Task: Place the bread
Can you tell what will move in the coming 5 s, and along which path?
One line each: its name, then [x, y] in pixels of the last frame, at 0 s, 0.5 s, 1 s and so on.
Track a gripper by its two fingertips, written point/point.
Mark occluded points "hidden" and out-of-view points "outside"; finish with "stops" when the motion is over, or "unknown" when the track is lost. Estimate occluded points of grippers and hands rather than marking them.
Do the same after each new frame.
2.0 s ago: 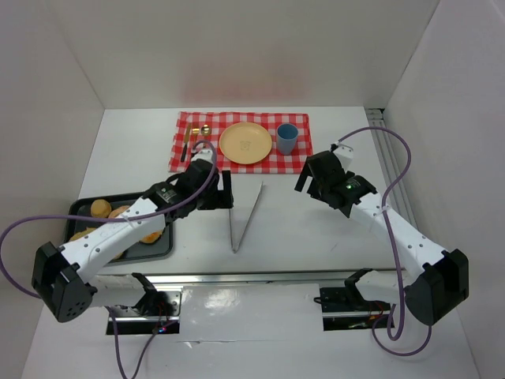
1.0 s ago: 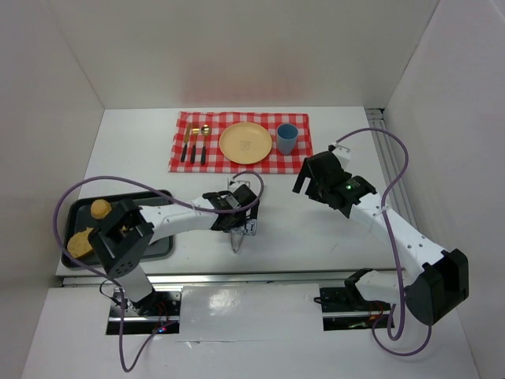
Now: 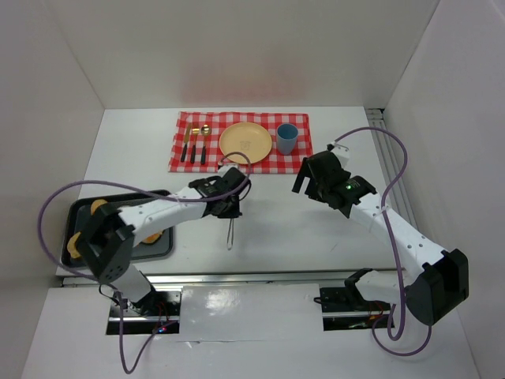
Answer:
metal tongs: [233, 212] [168, 222] [157, 221] [151, 216] [139, 207] [133, 209] [133, 211] [133, 215] [145, 189] [208, 140] [232, 133]
golden twisted round bread: [148, 228] [148, 228] [147, 228] [147, 228] [148, 228] [148, 227] [148, 226] [146, 228] [162, 187] [230, 132] [250, 132]
robot's left gripper: [232, 214]/[234, 214] [174, 222]/[176, 221] [158, 226]/[166, 221] [151, 227]/[163, 218] [146, 227]/[158, 218] [140, 229]/[151, 220] [137, 233]/[148, 223] [144, 230]/[146, 229] [149, 194]/[151, 192] [213, 140]/[215, 140] [234, 140]/[236, 140]

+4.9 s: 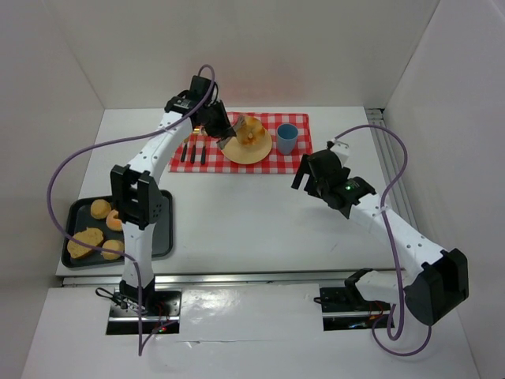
metal tongs: [232, 132] [234, 136] [206, 133] [149, 174] [118, 201] [106, 214] [107, 220] [107, 223] [106, 228] [106, 229] [101, 203]
robot's left gripper: [233, 136]/[234, 135] [230, 145]/[238, 142] [212, 132]/[220, 129] [137, 195]/[143, 189] [117, 216]/[121, 210] [111, 224]/[116, 217] [113, 228]/[121, 217] [113, 230]/[121, 220] [111, 235]/[119, 223] [112, 233]/[115, 228] [109, 211]/[112, 207]
robot's right gripper: [297, 180]/[324, 189] [296, 183]/[322, 191] [293, 183]/[319, 191] [287, 185]/[313, 191] [284, 185]/[311, 190] stops

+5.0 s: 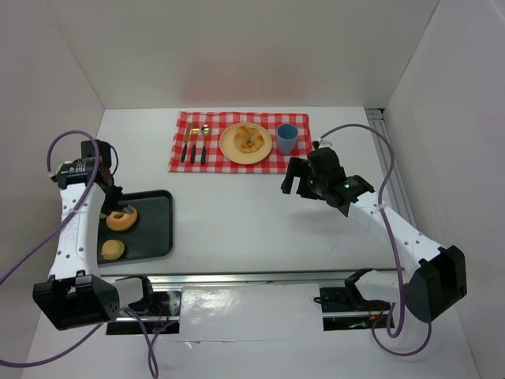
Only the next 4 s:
metal tongs: [101, 202] [117, 176] [199, 141] [236, 145] [241, 145] [238, 140] [236, 189] [244, 228] [245, 235]
robot's left gripper: [109, 211]/[112, 207] [124, 180]/[128, 176] [213, 148]/[218, 148] [238, 157]/[242, 157] [238, 156]/[249, 156] [235, 152]/[249, 150] [230, 188]/[245, 189] [231, 218]/[256, 222] [227, 188]/[254, 191]
robot's right gripper: [282, 186]/[308, 191] [282, 184]/[308, 188] [286, 182]/[313, 187] [288, 181]/[315, 187] [288, 181]/[315, 187] [289, 180]/[316, 186] stops

